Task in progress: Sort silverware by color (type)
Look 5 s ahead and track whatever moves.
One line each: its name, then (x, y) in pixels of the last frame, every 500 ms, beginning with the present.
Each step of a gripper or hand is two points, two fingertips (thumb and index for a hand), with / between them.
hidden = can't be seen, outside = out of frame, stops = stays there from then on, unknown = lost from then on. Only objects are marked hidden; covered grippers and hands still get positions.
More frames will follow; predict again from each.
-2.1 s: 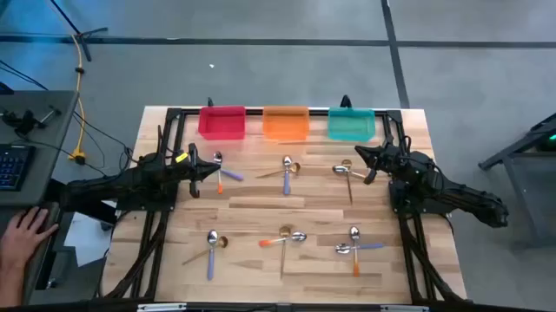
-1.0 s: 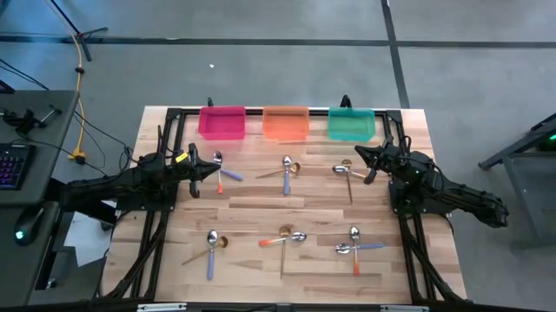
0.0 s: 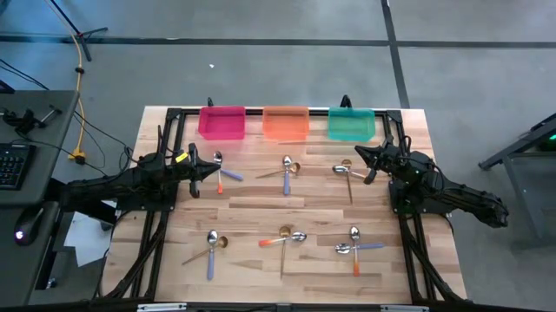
orange-handled spoon: (353, 173) (353, 173) (353, 173) (353, 173) (353, 173) (353, 173) (353, 172) (352, 169) (349, 157) (346, 135) (349, 121)
robot's right gripper: (355, 147)/(355, 147) (355, 147)/(355, 147) (366, 137)/(366, 137) (346, 151)/(346, 151) (346, 168)/(350, 163) (351, 177)/(355, 171) (353, 172)/(355, 168) (354, 171)/(354, 171) (349, 162)/(349, 162) (352, 126)/(352, 126) (349, 121)/(349, 121)

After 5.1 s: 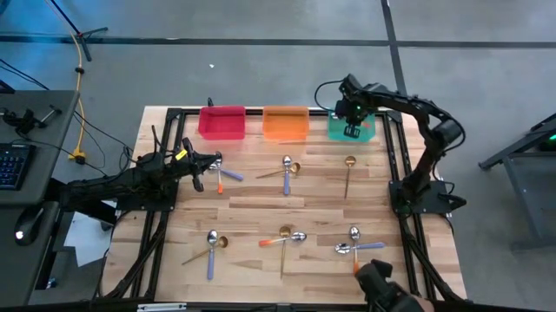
robot's left gripper: (219, 157)/(219, 157) (219, 158)/(219, 158) (219, 157)/(219, 157) (219, 157)/(219, 157) (218, 155)/(218, 155) (217, 154)/(217, 154) (217, 154)/(217, 154) (223, 164)/(223, 164) (227, 168)/(227, 168) (231, 172)/(232, 174) (232, 176)/(232, 182)
robot's right gripper: (350, 123)/(350, 123) (348, 125)/(348, 125) (350, 119)/(350, 119) (352, 121)/(352, 121) (351, 120)/(351, 120) (352, 124)/(352, 124) (351, 127)/(353, 123) (336, 115)/(336, 115) (321, 131)/(321, 131) (318, 139)/(318, 139) (319, 141)/(319, 141)

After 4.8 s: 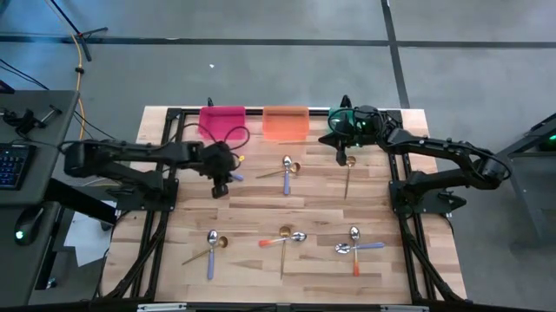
purple-handled spoon: (224, 171) hidden hidden (222, 166) (221, 168) (244, 166) (267, 164) (281, 163) stops
robot's left gripper: (231, 177)/(232, 181) (228, 170)/(228, 177) (228, 165)/(228, 172) (225, 165)/(225, 171) (226, 167)/(225, 168) (247, 161)/(248, 163) (267, 129)/(267, 129) (266, 143)/(266, 143) (258, 164)/(258, 164) (252, 173)/(252, 173) (252, 174)/(252, 174)
robot's right gripper: (319, 140)/(319, 140) (317, 146)/(317, 146) (314, 152)/(314, 152) (313, 155)/(313, 155) (312, 161)/(312, 161) (311, 158)/(311, 158) (309, 157)/(309, 157) (303, 162)/(304, 157) (288, 168)/(287, 162) (285, 179)/(281, 169) (281, 181)/(276, 171)

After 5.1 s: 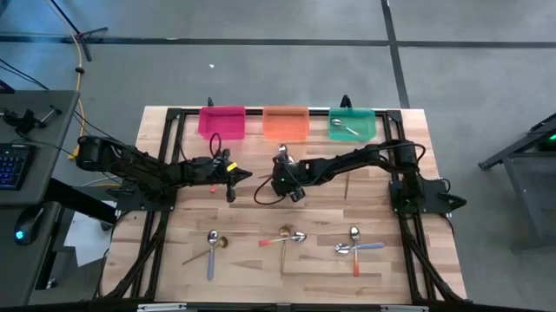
purple-handled spoon: (281, 163) hidden hidden hidden hidden (285, 166) (284, 129) (285, 118) (286, 122) stops
hand on the right: outside outside outside outside outside outside (303, 307)/(305, 294) (303, 298)/(306, 283) (302, 295)/(304, 278) (306, 300)/(309, 286) outside
robot's left gripper: (253, 175)/(253, 175) (253, 175)/(253, 175) (253, 175)/(253, 175) (253, 175)/(253, 175) (253, 175)/(253, 175) (253, 174)/(253, 174) (253, 172)/(253, 172) (253, 169)/(253, 169) (253, 169)/(253, 169) (253, 169)/(253, 169) (252, 159)/(252, 159)
robot's right gripper: (280, 180)/(276, 171) (277, 176)/(277, 175) (277, 176)/(276, 175) (278, 177)/(277, 174) (279, 174)/(279, 173) (274, 168)/(274, 168) (278, 122)/(279, 122) (277, 119)/(277, 118) (276, 122)/(277, 120) (280, 117)/(280, 115) (279, 122)/(279, 122)

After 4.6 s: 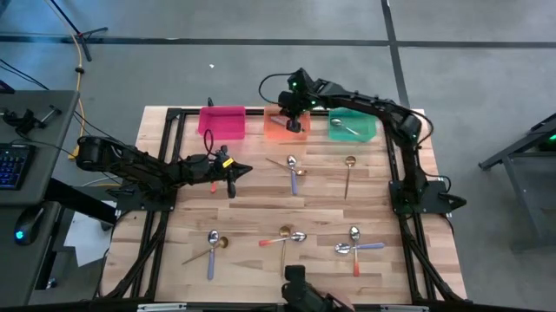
gold spoon: (288, 167) (288, 167) (288, 167) (288, 167) (288, 167) (288, 167) (287, 167) (281, 162) (264, 142) (222, 117) (225, 119)
robot's left gripper: (253, 168)/(253, 168) (253, 158)/(253, 158) (255, 154)/(255, 154) (266, 163)/(266, 163) (282, 165)/(282, 169) (284, 161)/(284, 167) (283, 168)/(283, 169) (280, 164)/(280, 164) (260, 147)/(260, 147) (221, 117)/(221, 117) (224, 120)/(224, 120)
robot's right gripper: (280, 114)/(280, 114) (283, 124)/(283, 124) (298, 136)/(298, 136) (300, 139)/(300, 139) (301, 141)/(301, 141) (301, 141)/(301, 141) (301, 141)/(301, 141) (305, 131)/(305, 131) (307, 127)/(307, 127) stops

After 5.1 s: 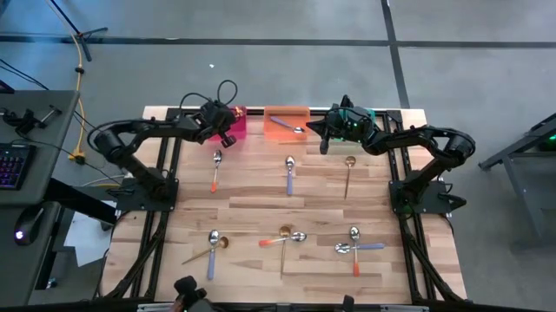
robot's left gripper: (226, 121)/(226, 121) (227, 118)/(229, 121) (227, 115)/(227, 116) (247, 119)/(247, 119) (254, 137)/(254, 137) (261, 167)/(261, 167) (264, 182)/(264, 182) (259, 190)/(259, 190) stops
robot's right gripper: (306, 124)/(306, 124) (306, 125)/(306, 125) (305, 122)/(305, 122) (306, 125)/(306, 125) (306, 132)/(306, 132) (304, 161)/(304, 161) (322, 212)/(322, 207) (361, 246)/(364, 236) (367, 250)/(368, 240) (364, 251)/(365, 245) (365, 248)/(366, 247)

